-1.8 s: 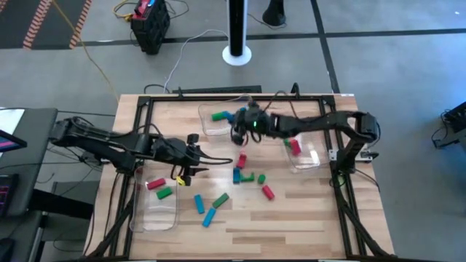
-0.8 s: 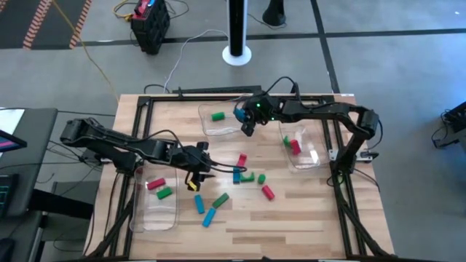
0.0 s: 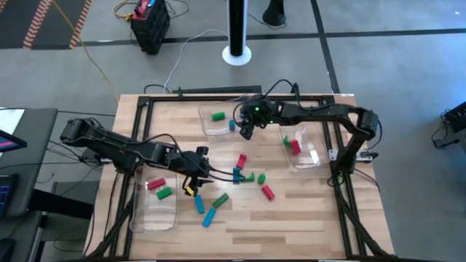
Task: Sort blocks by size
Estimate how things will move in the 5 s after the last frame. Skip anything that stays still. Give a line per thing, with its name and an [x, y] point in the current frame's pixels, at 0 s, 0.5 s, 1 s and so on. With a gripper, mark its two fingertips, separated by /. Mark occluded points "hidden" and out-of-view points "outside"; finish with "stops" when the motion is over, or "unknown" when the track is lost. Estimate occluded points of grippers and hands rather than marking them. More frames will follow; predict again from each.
blue arch block: [237, 175] [237, 175] [237, 175] [237, 175] [237, 175] [237, 175] [237, 175] [237, 175] [237, 176] [233, 172] [227, 166]
robot's left gripper: [216, 172]/[213, 182] [215, 175]/[212, 184] [214, 176]/[211, 185] [215, 177]/[212, 186] [220, 182]/[216, 191] [221, 182]/[218, 191] [230, 183]/[227, 192] [237, 179]/[236, 187] [237, 183]/[237, 184] [233, 179]/[233, 180] [225, 171]/[225, 172]
robot's right gripper: [237, 124]/[240, 117] [236, 128]/[239, 120] [240, 139]/[243, 130] [251, 163]/[252, 153] [257, 180]/[257, 170] [254, 187]/[253, 178] [256, 192]/[255, 183] [256, 193]/[255, 185] [255, 193]/[255, 185] [252, 193]/[251, 185] [242, 181]/[241, 172]

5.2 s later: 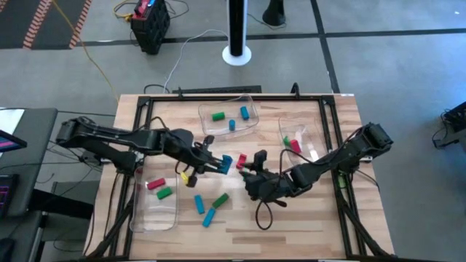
blue arch block: [225, 164] [224, 164] [225, 165] [225, 166] [226, 166] [229, 170] [230, 169] [235, 163] [241, 157] [257, 143] [274, 128]
robot's left gripper: [223, 170]/[222, 172] [221, 169]/[221, 171] [221, 170]/[220, 172] [221, 171]/[220, 172] [222, 172]/[222, 173] [225, 175]/[225, 176] [226, 175]/[225, 176] [225, 174]/[222, 179] [216, 163]/[213, 169] [208, 163]/[207, 170] [208, 168]/[205, 174]
robot's right gripper: [240, 171]/[240, 163] [236, 169]/[237, 162] [231, 173]/[232, 165] [228, 174]/[229, 167] [226, 174]/[226, 166] [226, 175]/[226, 167] [227, 173]/[227, 169] [229, 171]/[229, 167] [239, 160]/[239, 157] [254, 144]/[255, 141] [275, 128]/[277, 125]

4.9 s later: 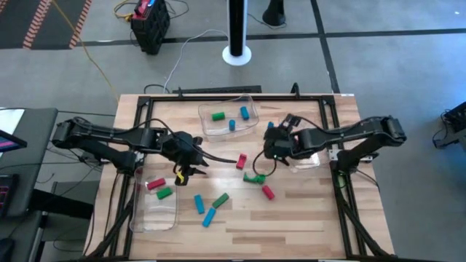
blue arch block: [274, 128] hidden hidden hidden hidden hidden hidden [300, 135] stops
robot's left gripper: [208, 168]/[206, 174] [205, 172]/[203, 178] [205, 174]/[203, 180] [200, 173]/[197, 180] [197, 176]/[194, 182] stops
robot's right gripper: [272, 129]/[274, 126] [286, 131]/[289, 128] [296, 139]/[298, 137] [297, 144]/[299, 142] [294, 143]/[299, 138] [289, 139]/[295, 134] [273, 154]/[277, 147] [258, 176]/[259, 167] [242, 189]/[242, 180] [230, 199]/[228, 188] [226, 200]/[223, 189]

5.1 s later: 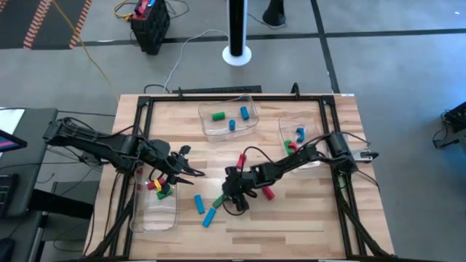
long dark green block: [221, 200] [220, 201] [219, 200] [218, 189] [216, 166] [216, 156] [216, 156] [215, 157] [215, 157] [214, 157] [205, 157]
robot's left gripper: [197, 178]/[193, 184] [197, 178]/[194, 184] [197, 178]/[194, 184] [199, 174]/[196, 181] [205, 162]/[203, 171] [209, 158]/[207, 170] [214, 153]/[213, 165] [213, 152]/[212, 165] [213, 151]/[212, 162] [212, 154]/[212, 160] [205, 153]/[205, 159]
robot's right gripper: [226, 201]/[223, 190] [226, 203]/[223, 194] [226, 201]/[224, 195] [223, 192]/[221, 185] [223, 168]/[223, 161] [222, 159]/[223, 151] [223, 159]/[224, 151] [222, 160]/[223, 153] [221, 161]/[222, 153] [222, 161]/[223, 153] [225, 164]/[227, 153]

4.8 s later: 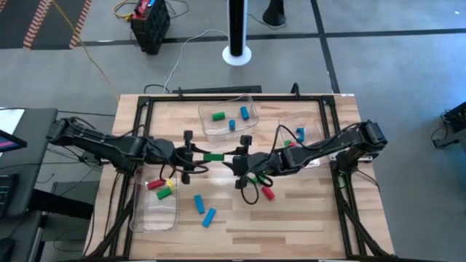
long dark green block: [213, 157] [193, 157] [162, 173] [160, 180] [160, 187] stops
robot's left gripper: [211, 154]/[210, 160] [190, 155]/[189, 160] [160, 171]/[159, 176] [154, 178]/[153, 184] [157, 182]/[156, 188] [160, 178]/[159, 188] [176, 175]/[173, 186] [181, 173]/[178, 184] [187, 175]/[183, 186] [195, 175]/[192, 186] [205, 175]/[201, 186]
robot's right gripper: [223, 162]/[224, 153] [230, 164]/[231, 154] [235, 165]/[237, 155] [239, 167]/[240, 157] [240, 168]/[241, 158] [241, 169]/[242, 159] [242, 170]/[242, 160] [247, 173]/[248, 163] [251, 175]/[252, 165] [257, 176]/[258, 166] [262, 181]/[263, 171]

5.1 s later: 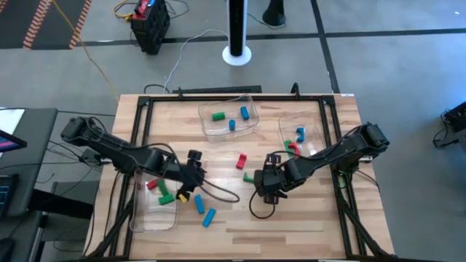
robot's left gripper: [206, 173]/[203, 183] [210, 171]/[207, 181] [211, 172]/[208, 182] [214, 176]/[210, 186] [216, 176]/[213, 185] [233, 172]/[230, 181] [243, 170]/[240, 179] [241, 167]/[238, 174] [241, 170]/[241, 171] [237, 168]/[237, 168] [231, 166]/[231, 166]
robot's right gripper: [263, 183]/[264, 173] [266, 187]/[267, 177] [268, 191]/[270, 182] [267, 196]/[269, 186] [263, 186]/[266, 177] [265, 185]/[267, 176] [265, 185]/[267, 176] [266, 185]/[268, 176] [266, 185]/[268, 175] [267, 183]/[269, 174] [266, 176]/[269, 167]

